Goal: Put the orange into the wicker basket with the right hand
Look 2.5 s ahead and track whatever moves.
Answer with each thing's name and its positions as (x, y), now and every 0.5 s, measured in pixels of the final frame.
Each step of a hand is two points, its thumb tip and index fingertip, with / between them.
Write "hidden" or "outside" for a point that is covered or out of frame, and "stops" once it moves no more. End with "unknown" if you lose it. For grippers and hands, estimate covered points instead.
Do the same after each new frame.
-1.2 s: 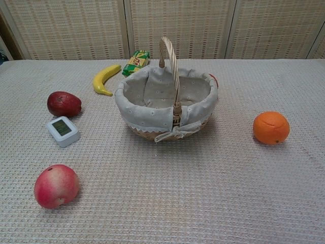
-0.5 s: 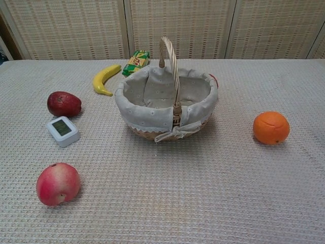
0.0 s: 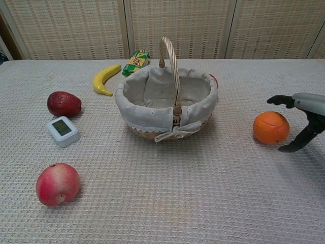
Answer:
orange: (271, 128) (270, 128) (247, 73) (208, 71) (190, 97) (186, 112)
right robot hand: (279, 149)/(268, 102) (252, 129)/(252, 117) (229, 71)/(231, 59) (194, 71)/(194, 56) (180, 77)/(180, 60) (197, 75)/(197, 36)

